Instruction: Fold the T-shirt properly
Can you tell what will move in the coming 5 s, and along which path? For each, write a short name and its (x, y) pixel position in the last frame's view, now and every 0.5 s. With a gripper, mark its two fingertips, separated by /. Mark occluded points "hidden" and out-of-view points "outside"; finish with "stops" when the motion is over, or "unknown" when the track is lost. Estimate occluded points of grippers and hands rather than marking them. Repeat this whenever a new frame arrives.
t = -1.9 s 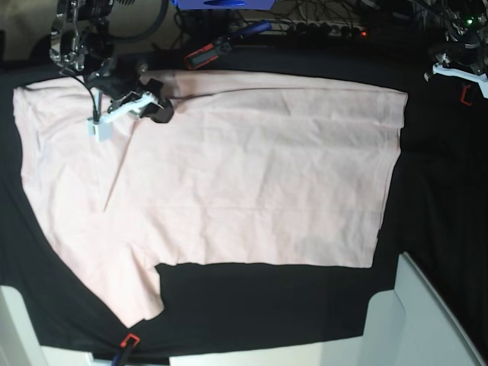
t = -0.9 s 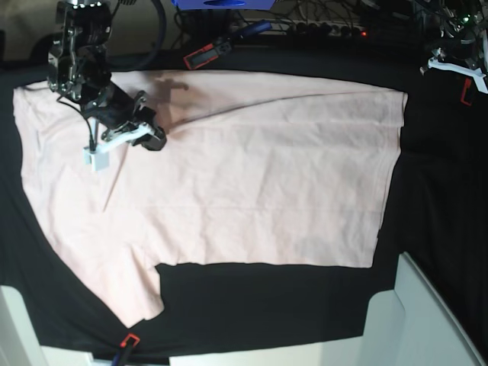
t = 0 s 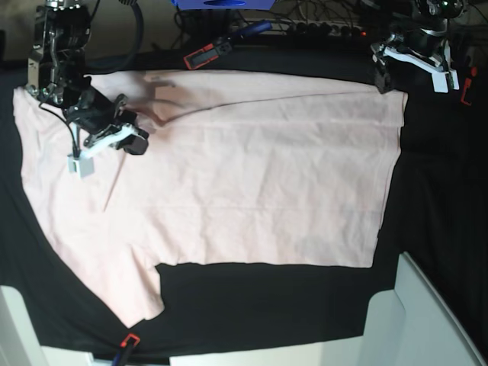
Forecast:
robot's left gripper: (407, 77)/(376, 83) (400, 83)/(391, 88) (399, 90)/(391, 94) (399, 88)/(392, 93) (400, 93)/(393, 98) (395, 96)/(388, 101) (392, 97)/(390, 99) (401, 113)/(400, 113) (392, 149)/(391, 150) (395, 158)/(394, 158) (395, 156)/(394, 157)
robot's right gripper: (144, 148)/(144, 148) (139, 141)/(139, 141) (139, 140)/(138, 140) (139, 135)/(139, 135) (139, 135)/(139, 135) (139, 135)/(139, 135) (139, 135)/(139, 135) (140, 125)/(139, 125) (144, 126)/(144, 126) (163, 109)/(163, 109) (164, 101)/(163, 101)

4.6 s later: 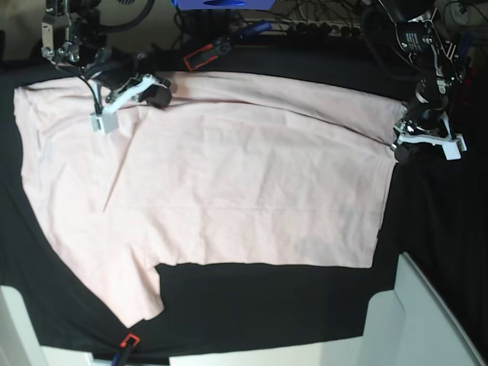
robot's left gripper: (394, 157)/(393, 158) (395, 155)/(394, 156) (409, 152)/(408, 153) (383, 161)/(382, 161) (390, 154)/(378, 161) (406, 184)/(393, 190) (392, 191)/(388, 191) (394, 189)/(390, 189) (393, 189)/(389, 190) (388, 200)/(369, 207) (391, 210)/(375, 221)
robot's right gripper: (166, 101)/(166, 101) (164, 102)/(163, 102) (156, 113)/(155, 113) (140, 129)/(140, 129) (115, 147)/(114, 147) (76, 191)/(76, 191) (39, 214)/(21, 202) (43, 206)/(23, 193) (48, 206)/(38, 200) (45, 202)/(44, 201) (45, 201)/(44, 201)

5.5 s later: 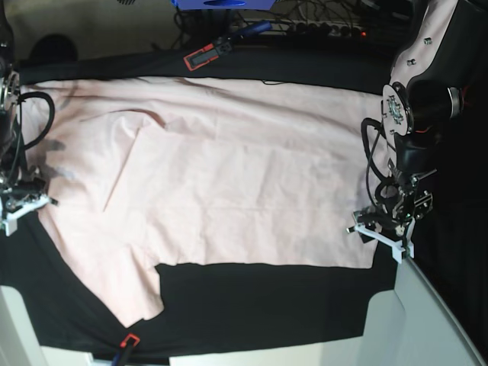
pale pink T-shirt: (202, 181) (202, 181) (201, 177) (200, 172) (199, 167) (199, 162) (197, 155) (194, 148) stops
robot's left gripper: (373, 215)/(354, 222) (358, 219)/(357, 219) (373, 217)/(372, 217) (375, 204)/(373, 204) (381, 198)/(380, 198) (388, 199)/(387, 199) (390, 177)/(389, 177) (394, 140)/(392, 140) stops
robot's right gripper: (45, 201)/(44, 201) (45, 202)/(44, 202) (38, 214)/(37, 213) (25, 201)/(25, 200) (19, 196)/(18, 196) (24, 203)/(24, 203) (17, 172)/(16, 171) (27, 151)/(27, 151) (1, 157)/outside (99, 207)/(69, 208) (156, 214)/(126, 220)

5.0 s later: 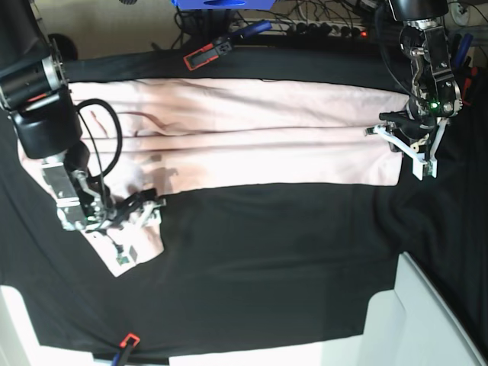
pale pink T-shirt: (193, 145) (193, 145) (193, 145) (193, 145) (193, 145) (193, 145) (194, 148) (197, 153) (199, 163) (198, 156) (203, 138)
robot's left gripper: (390, 140)/(389, 140) (391, 140)/(389, 140) (391, 140)/(389, 140) (391, 140)/(389, 140) (420, 158)/(402, 161) (399, 168)/(383, 175) (387, 178)/(387, 179) (403, 201)/(402, 201) (397, 218)/(396, 219) (402, 198)/(402, 198) (404, 167)/(403, 167)
robot's right gripper: (156, 214)/(126, 220) (155, 219)/(126, 225) (150, 230)/(132, 234) (144, 226)/(143, 226) (139, 227)/(139, 227) (139, 226)/(139, 227) (138, 226)/(138, 227) (146, 249)/(146, 249) (109, 270)/(108, 270) (70, 246)/(69, 245) (58, 193)/(57, 193)

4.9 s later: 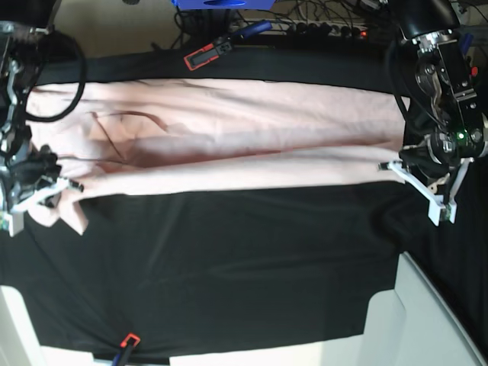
pale pink T-shirt: (203, 139) (203, 133) (203, 130) stops
robot's left gripper: (405, 174)/(404, 174) (404, 157)/(403, 156) (403, 139)/(402, 138) (390, 133)/(389, 133) (387, 122)/(386, 121) (387, 130)/(386, 130) (394, 143)/(380, 142) (394, 142)/(380, 141) (394, 142)/(380, 141) (396, 146)/(383, 144) (399, 145)/(385, 144)
robot's right gripper: (55, 202)/(54, 202) (59, 161)/(58, 161) (61, 133)/(60, 133) (65, 123)/(64, 122) (68, 121)/(67, 121) (70, 134)/(69, 134) (101, 141)/(100, 141) (81, 123)/(81, 122) (55, 110)/(54, 110) (97, 121)/(96, 121) (92, 140)/(69, 122)

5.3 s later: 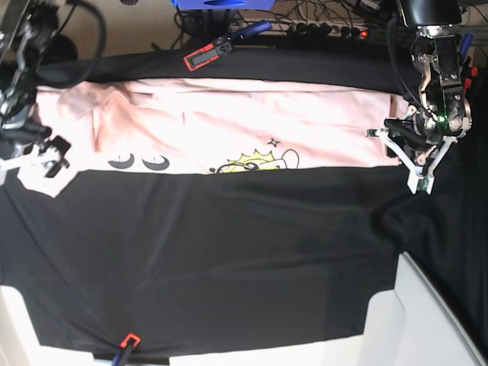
robot's left gripper: (399, 145)/(385, 143) (399, 145)/(385, 144) (398, 145)/(384, 144) (398, 145)/(384, 144) (394, 145)/(380, 144) (394, 146)/(380, 145) (394, 146)/(381, 145) (395, 145)/(381, 144) (395, 145)/(381, 144) (395, 144)/(381, 143) (411, 143)/(397, 143)
robot's right gripper: (55, 171)/(33, 152) (76, 189)/(65, 182) (62, 196)/(40, 186) (64, 184)/(47, 178) (47, 185)/(45, 184) (37, 168)/(36, 167) (29, 153)/(28, 151) (36, 150)/(19, 127) (33, 195)/(12, 182) (51, 177)/(50, 177) (33, 156)/(32, 156)

